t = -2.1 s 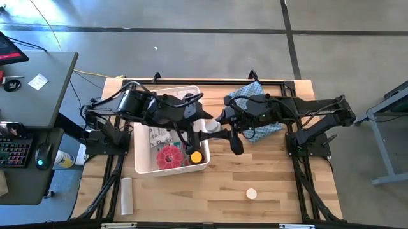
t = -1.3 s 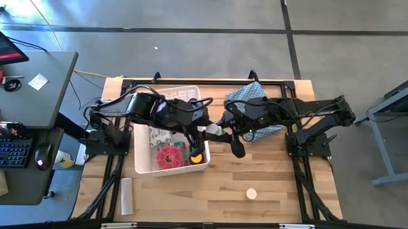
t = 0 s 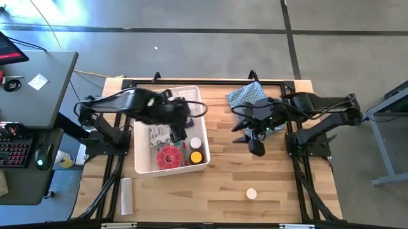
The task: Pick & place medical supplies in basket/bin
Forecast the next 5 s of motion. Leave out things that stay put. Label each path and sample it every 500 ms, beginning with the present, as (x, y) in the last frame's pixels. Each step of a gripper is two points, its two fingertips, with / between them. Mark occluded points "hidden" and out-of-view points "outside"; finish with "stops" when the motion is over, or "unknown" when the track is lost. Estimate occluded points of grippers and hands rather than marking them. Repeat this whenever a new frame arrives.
robot's left gripper: (182, 110)/(186, 119) (184, 115)/(185, 123) (191, 126)/(192, 133) (195, 131)/(196, 138) (195, 129)/(197, 139) (192, 128)/(191, 138) (189, 121)/(189, 132) (189, 111)/(192, 123) (200, 120)/(202, 134) (198, 126)/(201, 140) (196, 133)/(200, 146)
robot's right gripper: (233, 142)/(231, 132) (231, 123)/(234, 116) (231, 114)/(235, 109) (231, 113)/(235, 107) (232, 112)/(235, 107) (231, 119)/(234, 114) (242, 166)/(245, 163) (258, 196)/(261, 187) (263, 209)/(263, 199) (261, 203)/(260, 191) (248, 203)/(248, 191)

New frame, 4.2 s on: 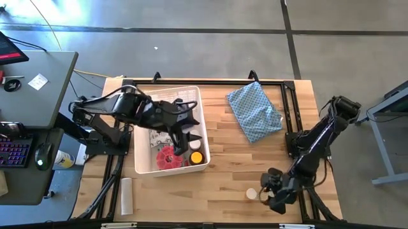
orange pill bottle with white cap: (251, 194) (251, 194) (249, 193) (249, 194) (248, 189) (243, 176) (237, 161) (230, 146) (228, 139) (227, 135) (224, 136)
robot's left gripper: (199, 123)/(201, 137) (197, 132)/(200, 145) (197, 133)/(200, 146) (197, 134)/(200, 147) (198, 134)/(201, 147) (212, 131)/(212, 147) (223, 140)/(219, 158) (222, 129)/(217, 150) (222, 125)/(216, 147) (224, 120)/(218, 142) (231, 123)/(225, 144)
robot's right gripper: (265, 205)/(264, 194) (255, 199)/(256, 187) (243, 201)/(245, 189) (243, 201)/(244, 192) (242, 198)/(243, 190) (239, 180)/(237, 174) (227, 159)/(225, 154) (225, 151)/(222, 147) (222, 143)/(220, 140) (222, 143)/(219, 140) (219, 145)/(217, 143)

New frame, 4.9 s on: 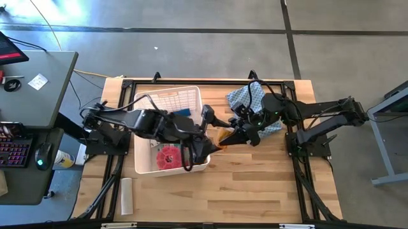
orange pill bottle with white cap: (224, 137) (223, 134) (220, 126) (218, 120) (219, 117) (221, 111) (224, 108) (225, 121) (223, 128) stops
robot's left gripper: (231, 123)/(225, 144) (229, 119)/(225, 138) (224, 111)/(223, 130) (219, 101)/(223, 120) (219, 99)/(224, 120) (213, 103)/(219, 123) (202, 100)/(210, 120) (208, 128)/(210, 140) (208, 122)/(212, 136) (216, 120)/(222, 138) (222, 119)/(227, 134)
robot's right gripper: (220, 145)/(217, 142) (219, 145)/(216, 142) (218, 142)/(215, 138) (217, 132)/(213, 129) (216, 130)/(213, 126) (219, 115)/(216, 110) (222, 116)/(220, 112) (222, 127)/(223, 120) (222, 136)/(223, 129) stops

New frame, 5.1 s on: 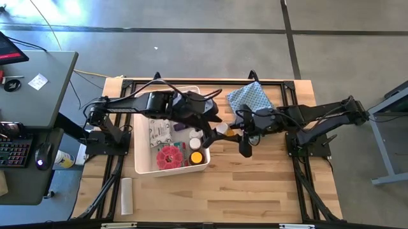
orange pill bottle with white cap: (226, 130) (226, 130) (226, 130) (227, 130) (226, 130) (200, 132) hidden hidden hidden (183, 133) (183, 133)
robot's left gripper: (221, 120)/(226, 136) (222, 121)/(228, 137) (223, 123)/(228, 139) (224, 128)/(227, 137) (224, 129)/(227, 137) (201, 124)/(203, 134) (173, 117)/(175, 128) (181, 131)/(182, 140) (182, 127)/(184, 136) stops
robot's right gripper: (223, 139)/(223, 131) (223, 138)/(224, 130) (223, 138)/(224, 130) (223, 138)/(224, 130) (223, 140)/(224, 130) (232, 151)/(232, 142) (232, 149)/(233, 140) (232, 148)/(233, 140) stops

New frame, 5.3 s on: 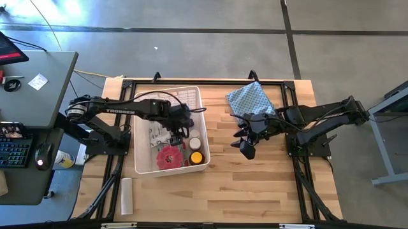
robot's left gripper: (182, 126)/(184, 137) (170, 121)/(174, 131) (158, 131)/(164, 139) (141, 168)/(144, 175) (112, 183)/(118, 188) (108, 183)/(116, 186) (115, 188)/(122, 191) (118, 190)/(125, 192) (121, 196)/(130, 198) (118, 192)/(134, 196) (121, 191)/(132, 194)

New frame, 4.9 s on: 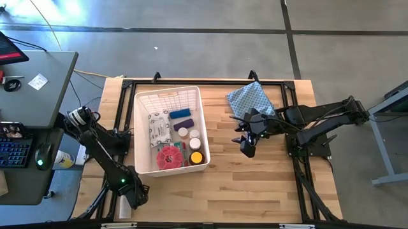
white gauze roll: (126, 200) (129, 203) (131, 207) (129, 210) (144, 201) (168, 142) (167, 124) (161, 121) (158, 123) (155, 125) (154, 125)
robot's left gripper: (119, 191)/(132, 195) (127, 190)/(135, 193) (134, 199)/(138, 201) (132, 200)/(136, 203) (143, 203)/(145, 209) (169, 127)/(172, 131) (165, 113)/(168, 116) (156, 116)/(160, 117) (150, 117)/(158, 117) (148, 119)/(161, 119) (155, 104)/(167, 105)
robot's right gripper: (232, 140)/(234, 132) (232, 140)/(234, 131) (232, 139)/(234, 131) (232, 139)/(234, 130) (232, 139)/(234, 130) (231, 138)/(234, 130) (230, 137)/(234, 129) (229, 133)/(233, 126) stops

